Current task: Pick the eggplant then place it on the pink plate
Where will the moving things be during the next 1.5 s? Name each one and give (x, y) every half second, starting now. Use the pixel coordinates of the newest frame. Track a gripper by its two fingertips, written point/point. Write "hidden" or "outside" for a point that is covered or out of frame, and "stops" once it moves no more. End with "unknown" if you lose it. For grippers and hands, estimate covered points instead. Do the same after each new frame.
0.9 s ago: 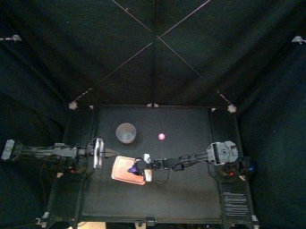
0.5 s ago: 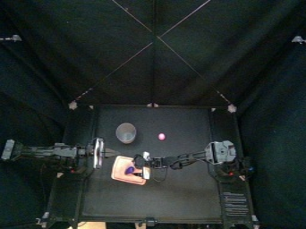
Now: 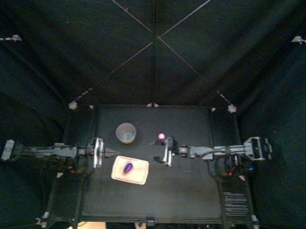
purple eggplant: (128, 168) (135, 173) (138, 175) (140, 177)
right gripper: (148, 157)/(149, 144) (177, 164)/(176, 151) (181, 165)/(180, 151) (184, 165)/(183, 151)

